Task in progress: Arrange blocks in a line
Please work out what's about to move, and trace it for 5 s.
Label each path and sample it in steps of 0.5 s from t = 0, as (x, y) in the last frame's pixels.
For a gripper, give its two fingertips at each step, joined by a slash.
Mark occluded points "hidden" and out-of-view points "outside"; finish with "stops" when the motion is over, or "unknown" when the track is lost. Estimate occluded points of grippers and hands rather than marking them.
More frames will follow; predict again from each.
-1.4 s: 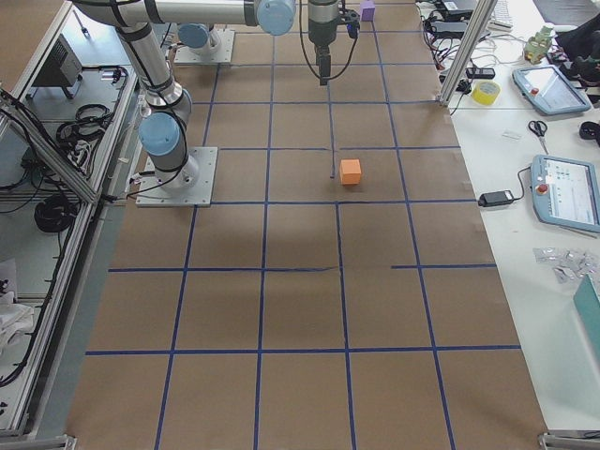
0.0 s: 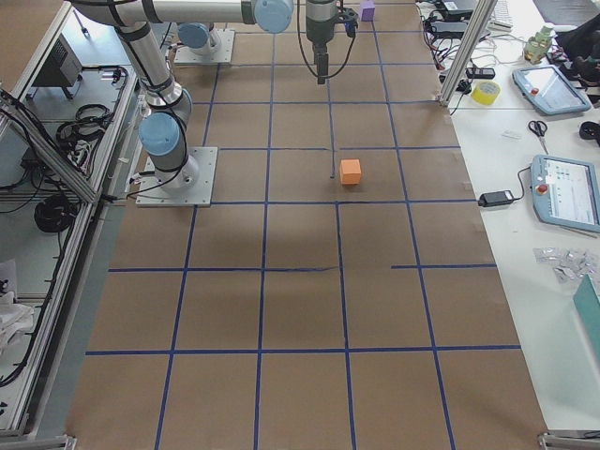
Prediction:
orange block: (350, 172) (350, 172) (350, 172) (350, 172) (350, 172) (350, 172) (350, 172) (351, 170) (353, 167) (355, 164) (358, 146)
robot's right gripper: (318, 66)/(321, 85) (318, 68)/(321, 86) (321, 75)/(324, 92) (333, 96)/(338, 113) (353, 131)/(358, 149) (356, 147)/(361, 166) (353, 153)/(357, 173) (353, 161)/(357, 181) (351, 165)/(355, 183) (355, 167)/(358, 179) (360, 144)/(362, 155)

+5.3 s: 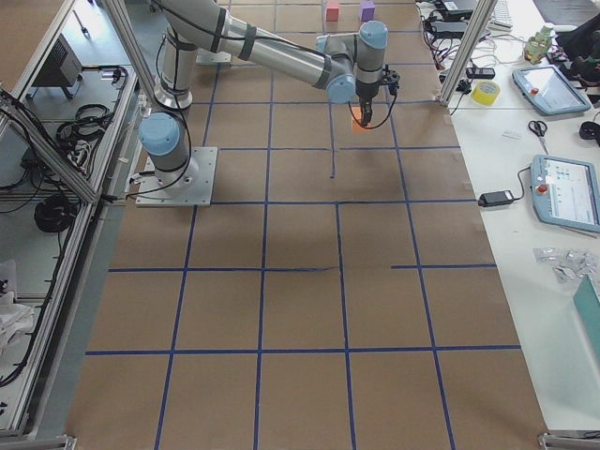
orange block: (360, 119) (362, 103) (362, 95) (361, 92) stops
robot's left gripper: outside outside outside outside outside outside outside outside/(337, 9) (350, 42)/(348, 54) (362, 66)/(358, 78) (362, 80)/(359, 91)
robot's right gripper: (363, 116)/(364, 127) (365, 97)/(366, 107) (365, 90)/(364, 100) (363, 87)/(362, 96) (364, 81)/(362, 95) (365, 69)/(363, 84) (373, 64)/(374, 80) (360, 74)/(363, 93) (351, 78)/(354, 97) (344, 71)/(347, 89) (330, 64)/(334, 82)

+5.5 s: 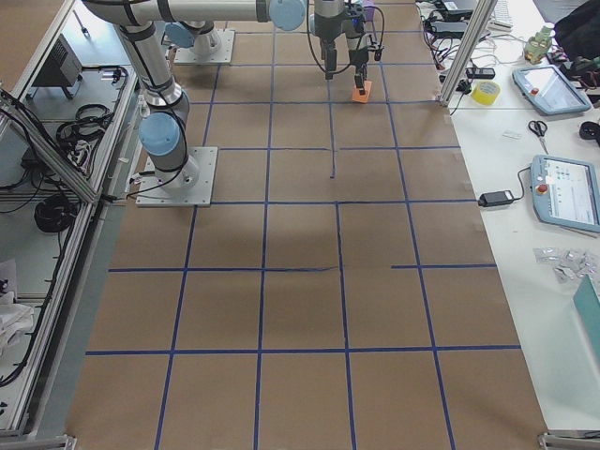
orange block: (361, 90) (363, 62) (365, 34) (362, 13) (355, 2) (351, 6) (350, 10) stops
robot's left gripper: (364, 88)/(362, 96) (372, 68)/(372, 75) (369, 31)/(371, 38) (361, 10)/(364, 16) (354, 1)/(356, 6) (350, 2)/(352, 6) (350, 5)/(352, 9) (351, 8)/(353, 12) stops

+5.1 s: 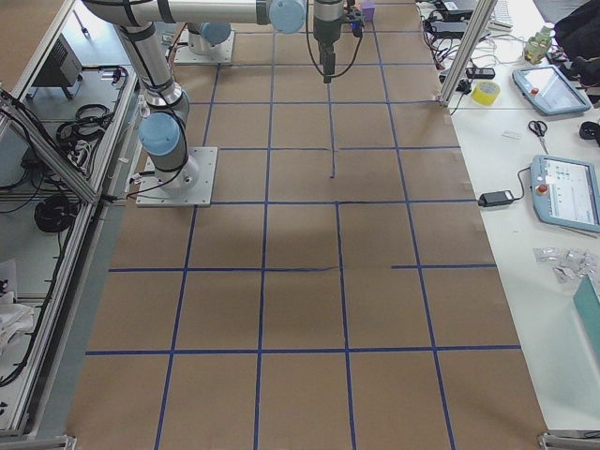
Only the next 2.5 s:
robot's left gripper: (350, 11)/(351, 15) (349, 10)/(351, 16) outside/(348, 7) outside outside outside

